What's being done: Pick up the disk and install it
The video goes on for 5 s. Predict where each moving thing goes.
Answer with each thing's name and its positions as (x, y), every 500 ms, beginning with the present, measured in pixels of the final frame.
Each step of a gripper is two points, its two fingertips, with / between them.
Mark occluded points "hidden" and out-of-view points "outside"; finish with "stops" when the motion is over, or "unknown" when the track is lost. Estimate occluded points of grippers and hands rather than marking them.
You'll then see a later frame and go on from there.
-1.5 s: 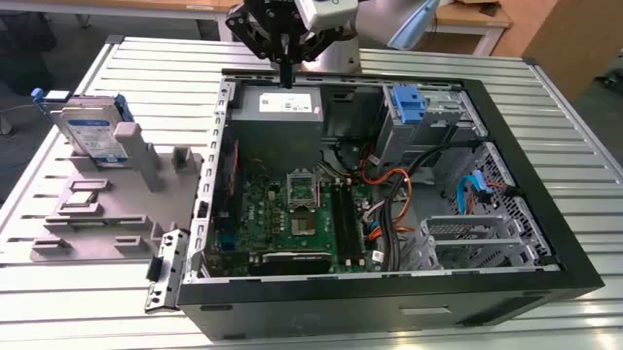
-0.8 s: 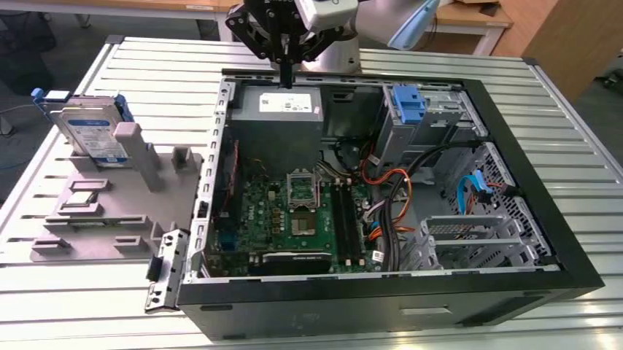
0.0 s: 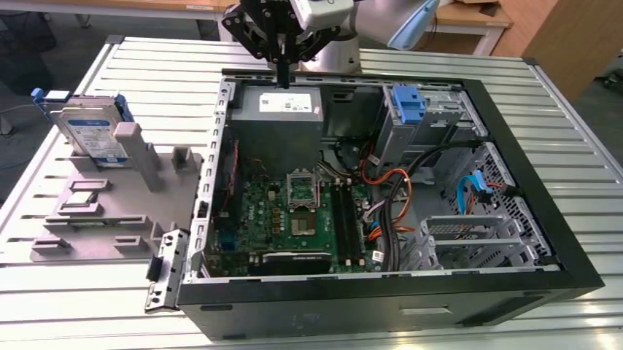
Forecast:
black robot gripper: (280, 87)/(286, 87) (275, 87)/(281, 87) (270, 87)/(276, 87) (265, 87)/(271, 87) (260, 87)/(266, 87) (257, 87)/(263, 87) (254, 87)/(260, 87) (252, 87)/(258, 87) (249, 87)/(255, 87) stops

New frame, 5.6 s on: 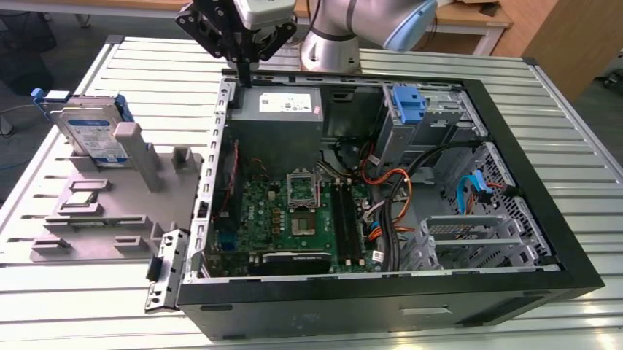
black robot gripper: (242, 87)/(248, 87) (242, 87)/(248, 87) (241, 87)/(247, 87) (236, 87)/(242, 87) (228, 87)/(234, 87) (223, 87)/(229, 87) (220, 87)/(226, 87) stops

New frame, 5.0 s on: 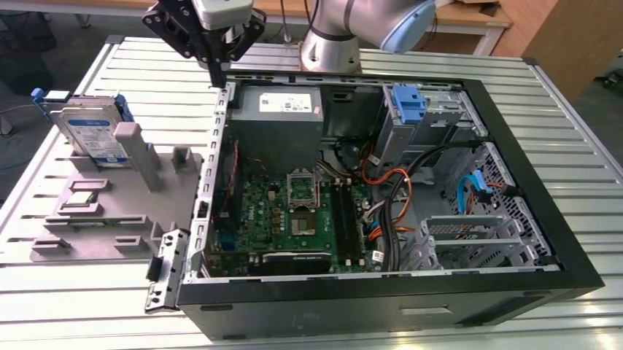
black robot gripper: (216, 87)/(222, 87) (211, 87)/(217, 87) (206, 87)/(212, 87) (201, 87)/(206, 87) (195, 87)/(201, 87) (188, 87)/(194, 87) (179, 87)/(185, 87) (168, 87)/(174, 87) (156, 87)/(162, 87) (144, 87)/(150, 88) (134, 88)/(139, 88)

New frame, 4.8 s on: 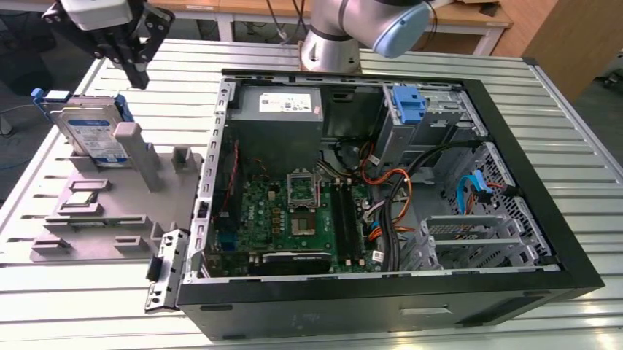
black robot gripper: (137, 87)/(143, 88) (128, 88)/(134, 88) (120, 88)/(126, 89) (114, 88)/(120, 89) (108, 88)/(114, 89) (102, 88)/(107, 89) (95, 88)/(101, 89) (92, 88)/(98, 89) (89, 88)/(95, 89) (85, 88)/(91, 89) (75, 89)/(81, 89)

